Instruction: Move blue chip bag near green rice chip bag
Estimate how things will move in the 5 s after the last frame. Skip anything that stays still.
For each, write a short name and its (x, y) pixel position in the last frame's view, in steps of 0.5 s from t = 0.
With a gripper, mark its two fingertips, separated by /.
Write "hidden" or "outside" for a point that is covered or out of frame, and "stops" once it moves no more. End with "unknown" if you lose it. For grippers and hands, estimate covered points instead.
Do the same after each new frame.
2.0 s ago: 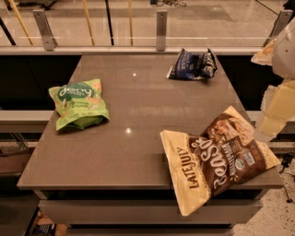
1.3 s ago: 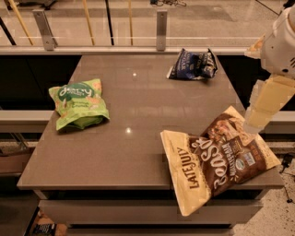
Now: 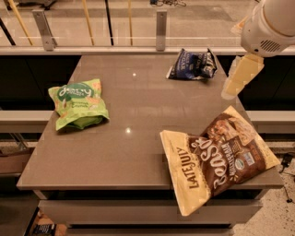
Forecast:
robot gripper: (227, 97)/(232, 30) (223, 88)/(230, 24) (223, 86)/(230, 24) (221, 82)/(228, 26) (219, 80)/(224, 28) (213, 79)/(218, 31) (206, 77)/(211, 33) (203, 78)/(207, 36) (201, 79)/(205, 39) (200, 82)/(204, 43) (199, 84)/(203, 47)

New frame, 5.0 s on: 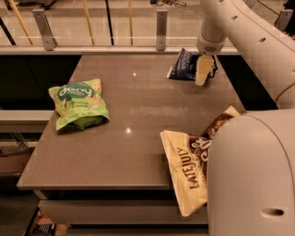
blue chip bag: (193, 65) (193, 66) (193, 66) (193, 66) (193, 66) (194, 62) (195, 59) (192, 56) (181, 56) (168, 58) (154, 59)
robot gripper: (199, 84)/(203, 47) (198, 81)/(201, 56) (198, 76)/(200, 63) (198, 73)/(199, 67) (198, 72)/(199, 67) (199, 68)/(200, 63) (201, 64)/(201, 59) (197, 62)/(198, 57) (187, 62)/(188, 57) (173, 63)/(174, 59) (159, 65)/(159, 60)

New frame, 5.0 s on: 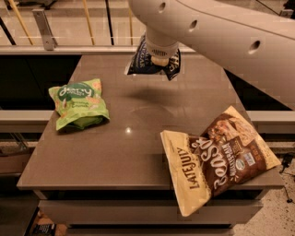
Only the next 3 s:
blue chip bag: (154, 59) (148, 67) (141, 74) (136, 81) (130, 86) stops
robot gripper: (159, 65)/(159, 60) (152, 72)/(153, 68) (144, 79)/(146, 75) (138, 86)/(139, 82) (132, 91)/(134, 87) stops

